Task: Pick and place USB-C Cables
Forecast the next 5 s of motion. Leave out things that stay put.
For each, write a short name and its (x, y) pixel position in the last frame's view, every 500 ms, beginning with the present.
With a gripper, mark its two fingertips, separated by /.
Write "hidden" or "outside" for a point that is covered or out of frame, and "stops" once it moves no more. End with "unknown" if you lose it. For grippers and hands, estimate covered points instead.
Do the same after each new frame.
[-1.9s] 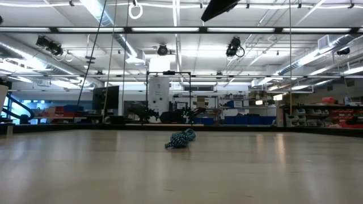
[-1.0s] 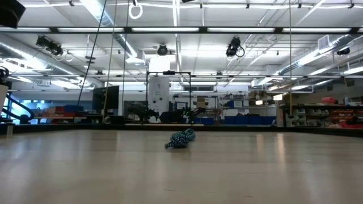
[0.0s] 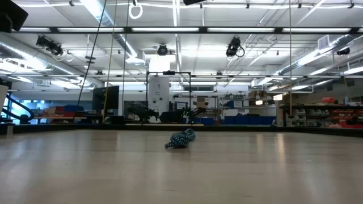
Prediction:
blue and black braided cable bundle: (180, 139) (180, 139) (180, 139) (180, 139) (180, 139) (180, 139) (180, 139) (180, 139) (180, 139) (179, 140) (180, 132)
robot's left gripper: outside (30, 39)/(34, 38) (114, 14)/(116, 15) (151, 20)/(143, 20) (166, 71)/(153, 79) (172, 72)/(157, 84) (187, 82)/(175, 94) (185, 106)/(173, 112) (189, 127)/(177, 131) (189, 139)/(177, 143) (177, 141)/(175, 142)
robot's right gripper: (186, 2)/(185, 4) (187, 4)/(187, 6) (252, 46)/(251, 48) (353, 25)/(350, 30) outside outside outside outside outside stops

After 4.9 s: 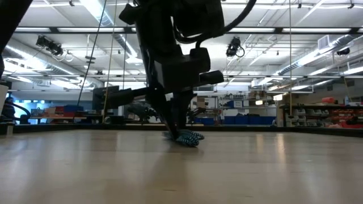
blue and black braided cable bundle: (184, 138) (165, 109) (143, 75) (101, 30) (48, 4) hidden hidden hidden hidden hidden hidden
white plastic bin with handles: (2, 102) (2, 102) (2, 102) (2, 102) (2, 102) (2, 102) (2, 102) (2, 102) (2, 104) (3, 109) (3, 110)
robot's left gripper: (178, 141)/(176, 142) (170, 114)/(168, 115) (141, 85)/(140, 85) (124, 23)/(124, 23) (45, 4)/(44, 3) outside outside outside outside outside (44, 60)/(42, 61)
robot's right gripper: outside outside (332, 23)/(331, 27) (265, 39)/(265, 39) (229, 44)/(229, 44) (219, 52)/(218, 52) (198, 39)/(197, 40) (201, 42)/(200, 43) (211, 40)/(210, 42) (217, 40)/(215, 42) (252, 44)/(250, 48)

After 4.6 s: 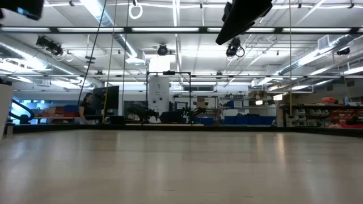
robot's left gripper: outside (51, 50)/(48, 48) (137, 10)/(128, 14) (179, 30)/(168, 33) (178, 48)/(165, 51) (176, 53)/(164, 55) (174, 52)/(161, 53) (171, 57)/(158, 58) (171, 58)/(158, 59) (172, 81)/(160, 83) (181, 69)/(171, 68)
robot's right gripper: (220, 40)/(219, 43) (260, 39)/(258, 44) outside outside outside outside outside outside outside outside (362, 95)/outside

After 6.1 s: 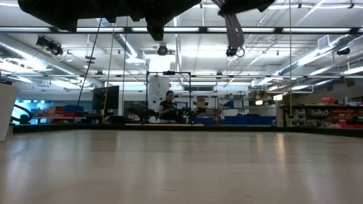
white cable bundle: (229, 16) (225, 12) (220, 7) (216, 9) (199, 34) (153, 57) hidden hidden hidden hidden hidden
robot's left gripper: outside outside outside outside (195, 23)/(195, 23) (136, 32)/(136, 31) (7, 25)/(7, 25) outside outside outside outside
robot's right gripper: (222, 14)/(221, 16) (209, 7)/(209, 9) (208, 0)/(208, 5) outside/(209, 4) outside/(213, 15) (236, 37)/(230, 48) (218, 54)/(216, 57) (210, 61)/(209, 62) (212, 60)/(211, 63) (219, 66)/(217, 68) (238, 72)/(237, 77)

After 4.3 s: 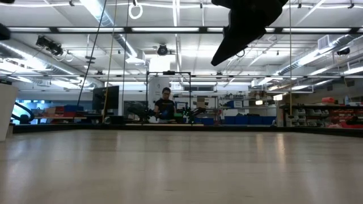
white plastic bin with handles: (5, 112) (5, 112) (5, 112) (5, 112) (5, 112) (7, 112) (34, 111) (81, 91) (117, 86) (144, 91) (152, 106)
robot's left gripper: outside outside (22, 72)/outside (30, 83)/(4, 81) (12, 86)/outside (17, 101)/(3, 99) (45, 102)/(45, 102) (75, 110)/(75, 110) (83, 107)/(84, 107) (119, 90)/(120, 89) (125, 85)/(126, 83)
robot's right gripper: (215, 62)/(213, 65) (227, 71)/(226, 74) (253, 66)/(252, 74) (285, 45)/(280, 62) (297, 38)/(289, 56) (283, 45)/(276, 58) (282, 45)/(275, 58) (255, 47)/(252, 57) outside (183, 37)/(183, 49) (189, 77)/(194, 83)

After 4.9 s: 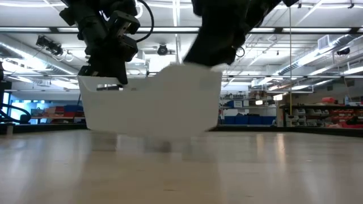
white plastic bin with handles: (151, 105) (155, 111) (158, 115) (158, 117) (163, 118) (175, 118) (182, 119) stops
robot's left gripper: (124, 85)/(126, 83) (125, 85)/(126, 83) (123, 93)/(127, 86) (121, 93)/(127, 81) (104, 85)/(104, 76) (111, 85)/(111, 82) (114, 84)/(113, 81) (120, 73)/(117, 67) (122, 69)/(119, 63) stops
robot's right gripper: (184, 64)/(189, 74) (191, 95)/(196, 97) (188, 91)/(192, 94) (190, 94)/(194, 95) (198, 118)/(200, 117) (203, 119)/(203, 118) (203, 120)/(203, 120) (202, 120)/(202, 120) (199, 119)/(199, 119) (199, 119)/(197, 118) (197, 114)/(195, 112)

